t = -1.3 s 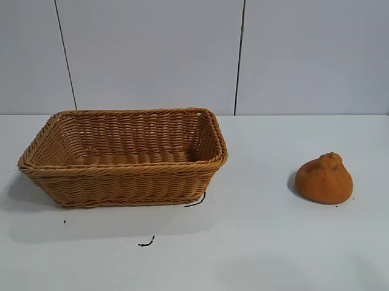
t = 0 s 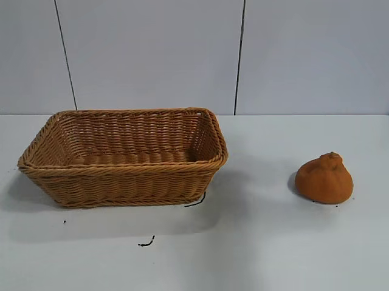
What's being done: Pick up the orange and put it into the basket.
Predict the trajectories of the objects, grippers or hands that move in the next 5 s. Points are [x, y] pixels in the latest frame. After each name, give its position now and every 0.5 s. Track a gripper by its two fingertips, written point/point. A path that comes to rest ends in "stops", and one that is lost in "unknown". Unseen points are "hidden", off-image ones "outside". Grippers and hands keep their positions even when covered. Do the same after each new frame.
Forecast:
orange with a knobby top: [324, 179] [324, 179] [324, 179] [324, 172] [323, 119] [308, 66] [220, 52] [149, 102] [149, 141] [154, 156] [154, 156]
black robot gripper: outside [347, 101]/[388, 105] [313, 154]/[370, 159] [304, 192]/[360, 191] [314, 136]/[351, 129] [306, 82]/[328, 69] [220, 70]/[242, 57] [147, 119]/[169, 107] [137, 124]/[175, 117] [185, 79]/[238, 76] [274, 65]/[324, 65]

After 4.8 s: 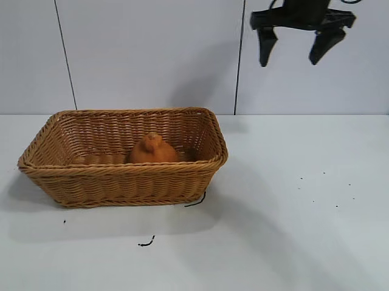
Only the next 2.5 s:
black robot gripper: [263, 67]/[314, 64] [289, 62]/[339, 65] [291, 52]/[343, 56] outside outside outside

